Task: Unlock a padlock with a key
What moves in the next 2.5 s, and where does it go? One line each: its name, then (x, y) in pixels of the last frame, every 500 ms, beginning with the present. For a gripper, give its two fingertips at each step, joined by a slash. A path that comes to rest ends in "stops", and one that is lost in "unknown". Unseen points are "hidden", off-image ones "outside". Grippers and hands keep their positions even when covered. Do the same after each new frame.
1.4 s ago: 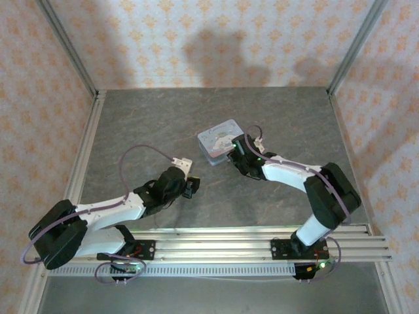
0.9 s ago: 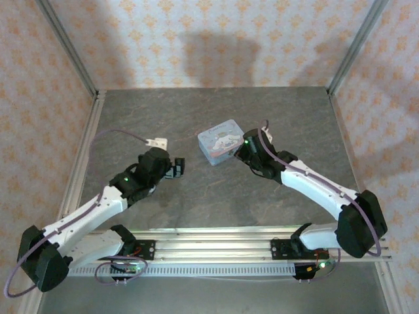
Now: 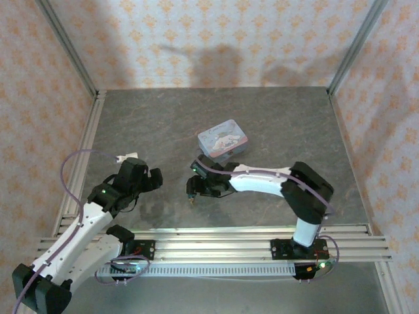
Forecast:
robot's left gripper: (131, 179)/(156, 175) (139, 151)/(163, 149) (136, 145)/(159, 147) (126, 141)/(150, 141) (128, 144)/(151, 144) (129, 144)/(151, 144)
robot's right gripper: (188, 193)/(201, 191) (250, 150)/(277, 150) (293, 153)/(318, 159) (293, 149)/(316, 155) (288, 143)/(311, 146) (287, 144)/(311, 148)

